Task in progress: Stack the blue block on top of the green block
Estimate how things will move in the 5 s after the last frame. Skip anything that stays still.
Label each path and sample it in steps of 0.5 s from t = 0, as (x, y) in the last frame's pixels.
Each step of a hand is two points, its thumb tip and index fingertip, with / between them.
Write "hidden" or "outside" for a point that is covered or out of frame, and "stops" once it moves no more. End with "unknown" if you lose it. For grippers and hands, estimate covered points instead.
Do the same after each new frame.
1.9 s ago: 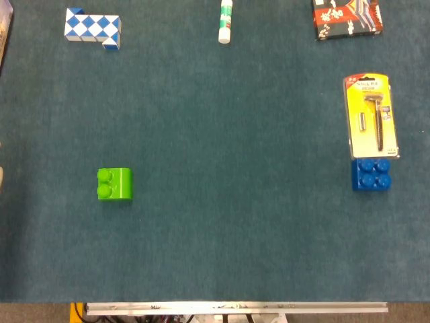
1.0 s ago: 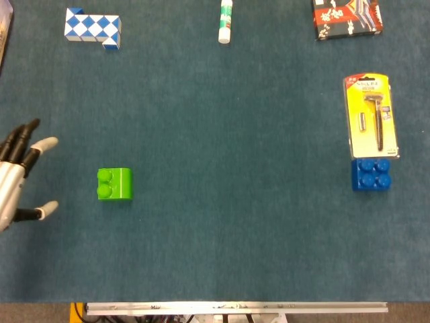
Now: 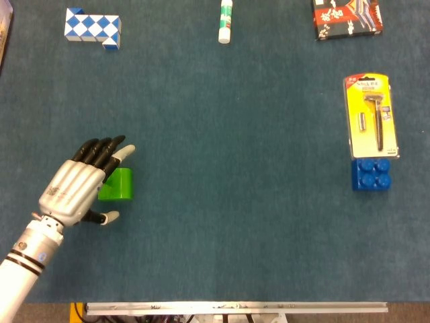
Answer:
green block: (115, 184) (115, 184) (114, 183) (111, 180) (110, 178) (110, 178) (111, 176) (116, 168) (127, 162) (146, 158) (168, 156)
left hand: (118, 214)/(134, 147) (121, 212)/(136, 147) (116, 204)/(129, 140) (106, 199)/(119, 136) (103, 199)/(120, 143) (103, 196)/(119, 155) (104, 192)/(117, 158) (109, 184)/(121, 149) (124, 180)/(132, 143) (146, 176)/(149, 139) (168, 173)/(169, 137)

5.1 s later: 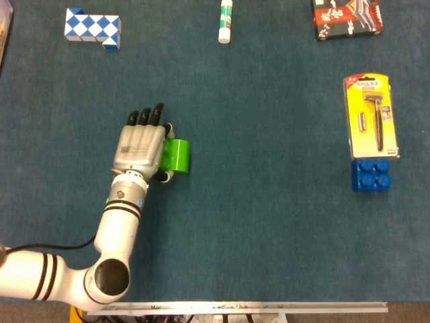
green block: (172, 155) (189, 155) (203, 157) (211, 158) (220, 158) stops
left hand: (172, 173)/(173, 137) (189, 173)/(189, 137) (203, 174)/(204, 139) (212, 175)/(213, 141) (217, 176)/(222, 132) (216, 173)/(223, 123) (163, 170)/(174, 118) (85, 189)/(97, 137) (34, 201)/(38, 153) (13, 195)/(13, 147) outside
right hand: outside outside outside outside outside outside outside outside (429, 188)/(425, 146) (381, 183)/(367, 143) (326, 182)/(299, 139)

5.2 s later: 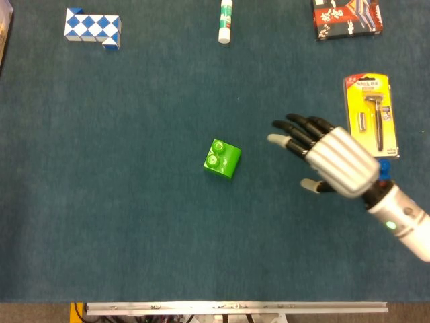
green block: (222, 159) (222, 159) (222, 159) (222, 159) (222, 159) (222, 159) (222, 159) hidden hidden (226, 150) (226, 148)
right hand: (302, 182)/(269, 137) (272, 184)/(230, 147) (248, 186)/(202, 155) (239, 186)/(191, 158) (230, 186)/(183, 159) (232, 180)/(185, 154) (231, 180)/(185, 154) (223, 184)/(175, 160) (227, 177)/(180, 150) (233, 166)/(188, 137) (265, 167)/(221, 133)

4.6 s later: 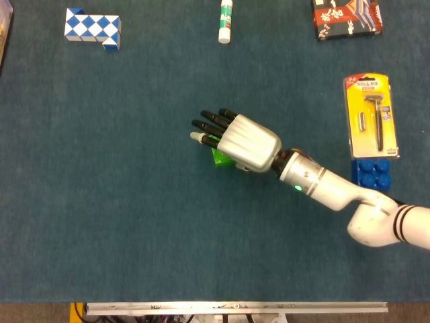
blue block: (371, 174) (371, 174) (371, 174) (371, 174) (371, 174) (371, 174) (371, 174) (371, 174) (368, 174) (345, 158) (298, 149)
right hand: (236, 164)/(191, 135) (273, 168)/(229, 132) (352, 178)/(322, 124) (388, 196)/(366, 138) (393, 202)/(374, 146) (392, 202)/(375, 151) (385, 199)/(371, 153) (380, 195)/(369, 155) (376, 192)/(366, 155) (354, 176)/(344, 138) (310, 165)/(293, 129)

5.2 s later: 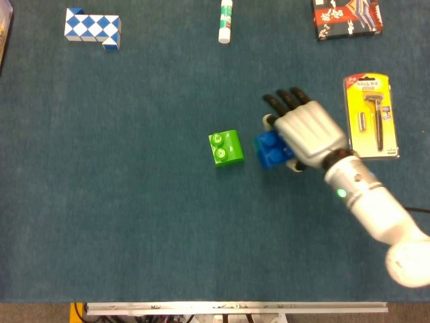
blue block: (275, 148) (245, 145) (233, 139) (233, 141) (229, 143) stops
right hand: (288, 163)/(267, 128) (261, 159)/(236, 125) (247, 155)/(221, 119) (245, 156)/(220, 120) (242, 158)/(217, 122) (239, 159)/(214, 124) (239, 160)/(213, 126) (239, 161)/(213, 127) (236, 161)/(209, 129) stops

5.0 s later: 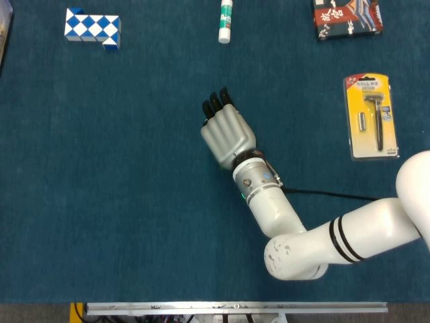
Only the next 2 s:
right hand: (238, 160)/(208, 128) (243, 157)/(209, 110) (278, 156)/(251, 103) (358, 166)/(342, 114) outside

